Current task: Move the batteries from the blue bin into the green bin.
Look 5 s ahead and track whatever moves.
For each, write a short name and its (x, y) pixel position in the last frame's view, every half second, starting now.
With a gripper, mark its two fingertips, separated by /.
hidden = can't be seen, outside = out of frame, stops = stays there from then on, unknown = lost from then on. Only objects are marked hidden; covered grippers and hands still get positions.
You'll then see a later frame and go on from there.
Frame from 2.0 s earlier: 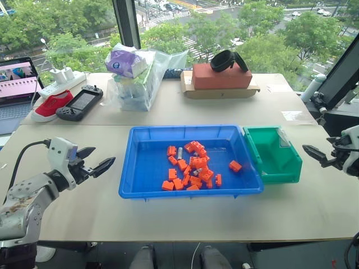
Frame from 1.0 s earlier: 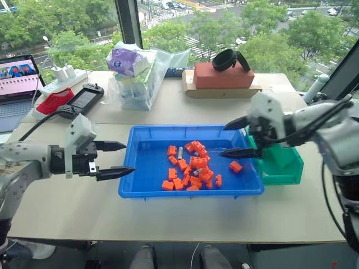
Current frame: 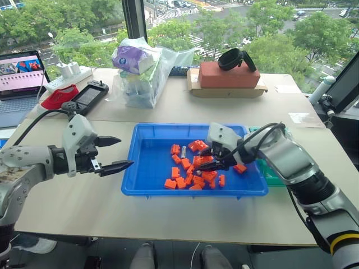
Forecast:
grey battery: (201, 171) (201, 170) (201, 168) (201, 168) (201, 168) (201, 168) (201, 170) (216, 159) (276, 130) (271, 153) (271, 155)
orange brick cluster: (202, 161) (212, 149) (227, 133) (225, 147) (225, 147) hidden hidden hidden (227, 147) (225, 146) (223, 146)
orange brick block: (209, 175) (218, 163) (229, 148) (225, 159) (225, 159) hidden hidden hidden (227, 160) (225, 159) (224, 159)
left gripper: (122, 141)/(134, 162) (124, 141)/(136, 163) (125, 141)/(137, 163) (127, 140)/(139, 161) (128, 139)/(140, 160) (129, 139)/(140, 161) (129, 139)/(141, 161) (131, 138)/(143, 160) (135, 137)/(147, 159) (138, 138)/(150, 161) (137, 140)/(148, 162)
right gripper: (198, 154)/(196, 169) (213, 144)/(210, 155) (230, 128)/(226, 137) (231, 128)/(224, 141) (207, 148)/(205, 170) (200, 159)/(200, 176) (201, 165)/(199, 174) (215, 156)/(213, 162) (279, 127)/(275, 132) (275, 140)/(269, 148) (246, 121)/(239, 138)

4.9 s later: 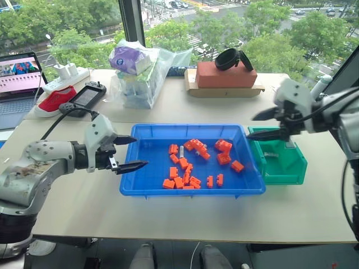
grey battery: (200, 151) (200, 151) (201, 151) (201, 151) (202, 149) (202, 149) (201, 149) (201, 149) (201, 148) (243, 132) (278, 133)
grey battery: (182, 152) (182, 152) (182, 152) (182, 152) (178, 156) stops
long orange brick cluster: (197, 149) (197, 149) (197, 149) (197, 149) (206, 142) (231, 152) (230, 179) stops
left gripper: (137, 140)/(149, 162) (134, 142)/(146, 164) (132, 143)/(145, 165) (132, 143)/(145, 164) (134, 143)/(147, 165) (136, 142)/(148, 163) (138, 141)/(149, 163) (132, 144)/(145, 166) (128, 147)/(141, 168) (131, 146)/(144, 167) (133, 145)/(145, 166)
right gripper: (251, 119)/(245, 137) (223, 129)/(216, 144) (202, 139)/(195, 149) (203, 140)/(196, 147) (211, 134)/(206, 139) (238, 139)/(235, 148) (234, 150)/(230, 168) (217, 145)/(211, 161) (204, 142)/(195, 155) (247, 126)/(236, 140) (281, 126)/(271, 141)

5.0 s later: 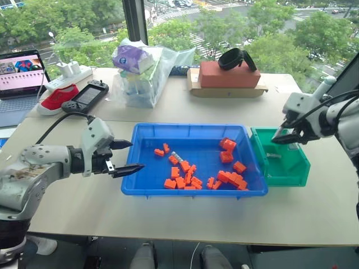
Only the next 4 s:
grey battery: (278, 133) (280, 151) (281, 165) stops
grey battery: (177, 157) (176, 157) (175, 157) (176, 157) (174, 156) (177, 154) (214, 152) (251, 150) (274, 154)
left gripper: (133, 145)/(145, 166) (130, 145)/(142, 166) (123, 145)/(136, 165) (120, 146)/(134, 165) (118, 145)/(134, 165) (118, 147)/(133, 167) (121, 145)/(136, 165) (125, 143)/(139, 163) (127, 142)/(141, 161)
right gripper: (281, 126)/(271, 141) (254, 118)/(246, 137) (210, 116)/(204, 137) (191, 141)/(183, 152) (181, 151)/(173, 159) (181, 150)/(174, 157) (218, 146)/(211, 153) (256, 141)/(248, 149) (278, 138)/(269, 147)

